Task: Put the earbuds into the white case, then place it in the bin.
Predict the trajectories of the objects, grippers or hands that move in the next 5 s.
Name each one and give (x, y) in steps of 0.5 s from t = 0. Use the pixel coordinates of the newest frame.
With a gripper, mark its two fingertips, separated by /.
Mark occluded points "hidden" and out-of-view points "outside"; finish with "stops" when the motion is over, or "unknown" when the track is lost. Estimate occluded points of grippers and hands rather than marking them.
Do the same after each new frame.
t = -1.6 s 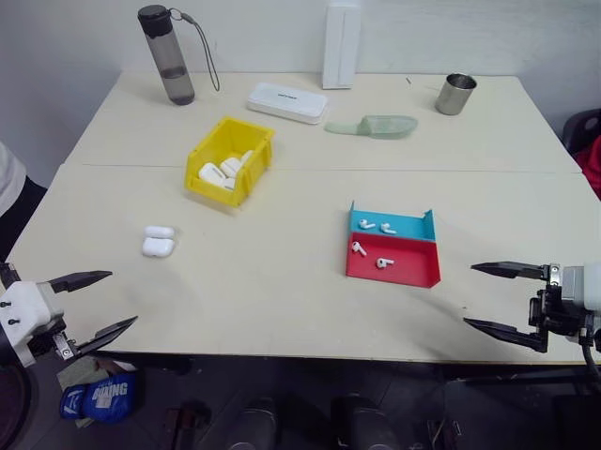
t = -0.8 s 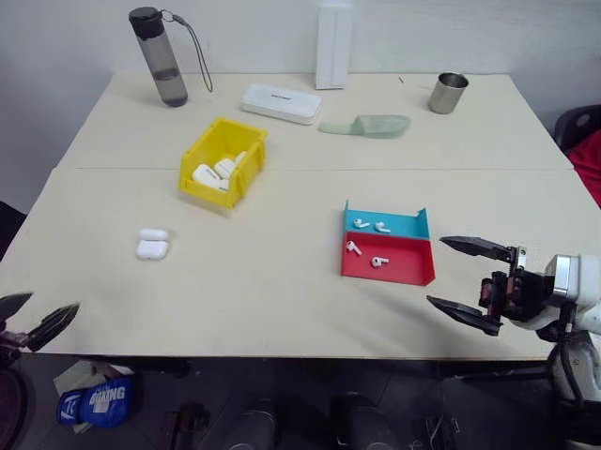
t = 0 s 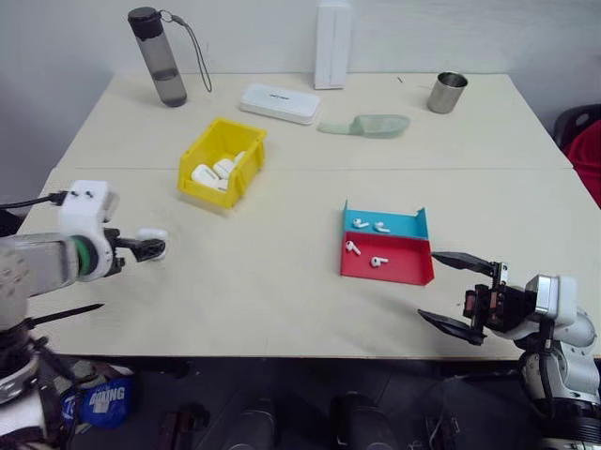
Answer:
white earbud charging case: (152, 245) (154, 244) (155, 243) (155, 245) (159, 246) (216, 259) (273, 272) (307, 279) (301, 279) (300, 281) (302, 284)
left gripper: (160, 244)/(166, 247) (149, 245)/(174, 247) (140, 247)/(178, 248) (139, 251)/(173, 252) (143, 252)/(173, 253) (204, 256)/(231, 274) (266, 259)/(289, 295) (302, 261)/(324, 306) (296, 262)/(318, 305) stops
right gripper: (430, 254)/(417, 310) (434, 258)/(420, 313) (436, 261)/(421, 316) (429, 256)/(413, 314) (422, 248)/(406, 306) (436, 250)/(419, 303) (450, 251)/(432, 300) (427, 247)/(414, 292) (393, 248)/(383, 274) (386, 252)/(380, 273) (382, 254)/(377, 271)

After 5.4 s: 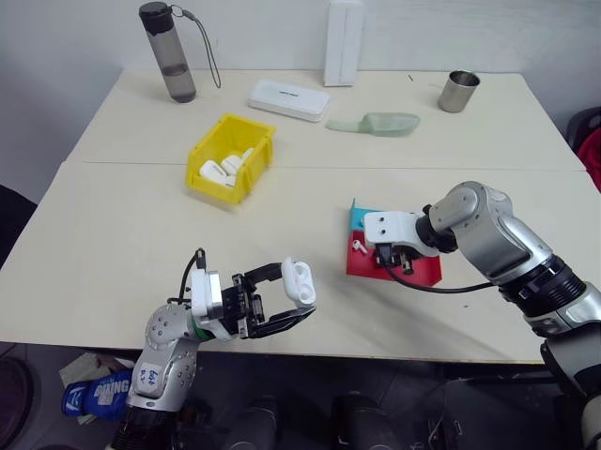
white earbud charging case: (299, 282) (299, 281) (298, 282) (295, 275) (293, 259) (297, 244) (298, 247) (305, 247) (309, 250) (298, 258) (288, 266)
white earbud: (384, 262) (386, 262) (385, 262) (378, 257) (354, 243) (313, 229) (304, 231) (313, 233) (317, 235) (305, 246) (294, 256)
white earbud: hidden hidden hidden hidden (392, 227) hidden hidden hidden hidden hidden (373, 223)
white earbud: (366, 222) (367, 222) (366, 222) (368, 223) (370, 223) hidden hidden hidden hidden hidden (352, 219)
left gripper: (294, 265)/(316, 307) (294, 265)/(316, 307) (293, 265)/(316, 307) (291, 259)/(314, 301) (290, 245)/(312, 288) (295, 233)/(316, 277) (296, 235)/(316, 280) (302, 236)/(322, 280) (306, 237)/(326, 283) (295, 244)/(315, 290) (284, 252)/(304, 296)
right gripper: (382, 256)/(379, 266) (387, 258)/(384, 269) (386, 257)/(382, 268) (377, 251)/(375, 262) (351, 233)/(349, 250) (308, 217)/(305, 237) (300, 219)/(297, 240) (308, 222)/(306, 243) (313, 224)/(311, 245) (401, 228)/(389, 257) (490, 233)/(468, 270)

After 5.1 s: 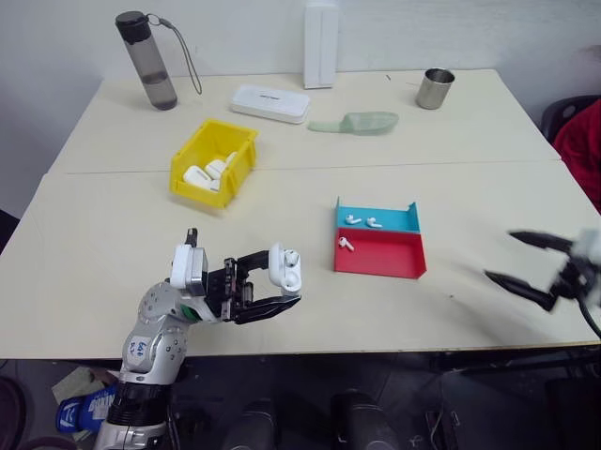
white earbud: (373, 223) (387, 227) (380, 225) (374, 225) (370, 225) (368, 224) (366, 223) hidden hidden hidden hidden
white earbud: (352, 219) (366, 222) (360, 221) (356, 220) stops
left gripper: (282, 253)/(301, 297) (287, 246)/(307, 288) (288, 246)/(308, 288) (288, 246)/(310, 287) (286, 245)/(307, 285) (284, 244)/(305, 284) (284, 245)/(305, 285) stops
right gripper: (508, 233)/(484, 273) (412, 177)/(396, 209) (389, 196)/(381, 221) (378, 209)/(373, 226) (373, 211)/(368, 227) (372, 212)/(366, 226) (371, 212)/(364, 225) (356, 207)/(353, 222) (354, 212)/(352, 225) stops

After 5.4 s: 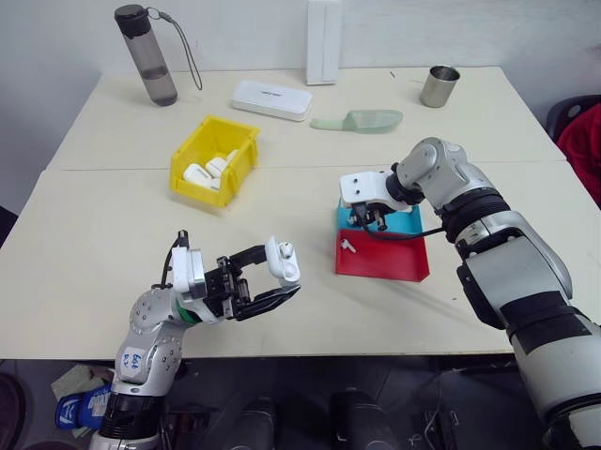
white earbud charging case: (283, 261) (281, 254) (281, 238) (292, 232) (291, 227) (291, 225) (294, 234) (300, 258) (287, 242) (250, 199) (214, 156)
white earbud: (285, 249) (283, 243) (284, 228) (294, 221) (294, 217) (295, 214) (296, 214) hidden hidden hidden hidden
white earbud: (354, 220) (360, 173) (333, 180) (299, 206) (298, 219) (298, 222) (300, 223) hidden hidden hidden hidden
left gripper: (279, 247)/(300, 286) (276, 242)/(299, 280) (276, 228)/(300, 263) (288, 221)/(312, 258) (287, 217)/(312, 251) (289, 216)/(313, 248) (293, 224)/(312, 257) (302, 244)/(309, 280) (285, 230)/(295, 262) (243, 191)/(261, 213) (201, 151)/(228, 165)
right gripper: (353, 216)/(353, 225) (359, 167)/(357, 179) (333, 172)/(329, 186) (300, 200)/(293, 215) (299, 213)/(293, 228) (300, 215)/(293, 230) (308, 223)/(303, 236) (324, 244)/(323, 250) (339, 244)/(328, 256) (402, 217)/(373, 241) (465, 191)/(418, 226)

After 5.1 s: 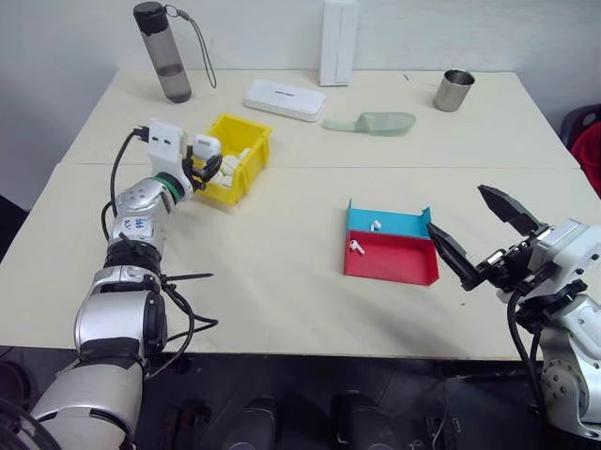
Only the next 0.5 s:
white earbud charging case: (207, 147) (210, 171)
white earbud: (375, 226) (360, 223)
left gripper: (193, 143)/(222, 156) (192, 168)/(218, 198)
right gripper: (478, 186)/(427, 223) (457, 211)/(422, 256)

